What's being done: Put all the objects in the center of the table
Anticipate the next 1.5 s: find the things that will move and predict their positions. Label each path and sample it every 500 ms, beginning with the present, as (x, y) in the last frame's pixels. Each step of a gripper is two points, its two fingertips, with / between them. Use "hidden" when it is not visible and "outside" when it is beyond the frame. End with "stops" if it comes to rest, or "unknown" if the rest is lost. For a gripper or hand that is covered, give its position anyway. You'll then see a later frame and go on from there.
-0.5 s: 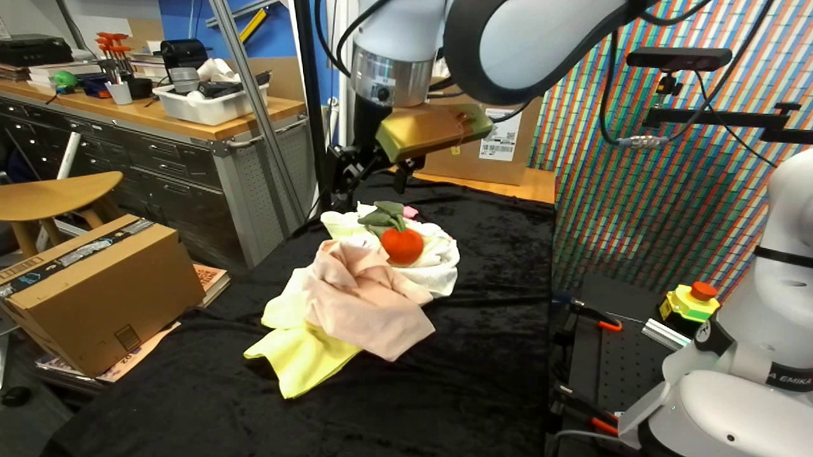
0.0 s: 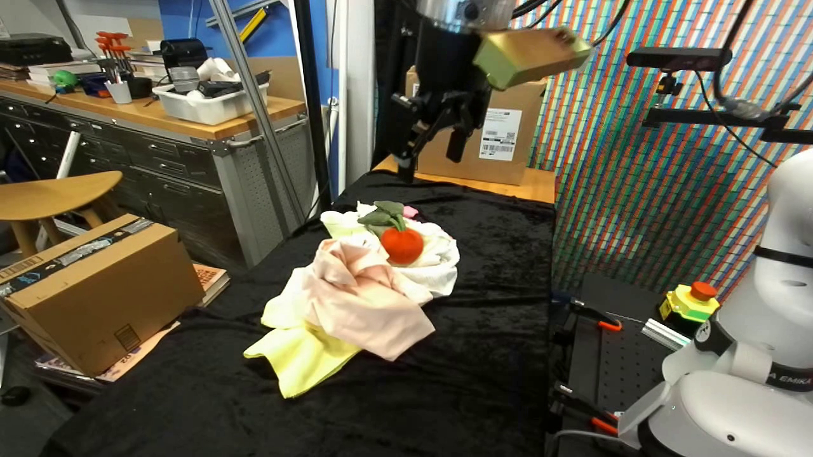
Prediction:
gripper: (451, 157)/(407, 177) (563, 88)/(527, 107) (635, 49)/(606, 62) (635, 68)/(603, 79)

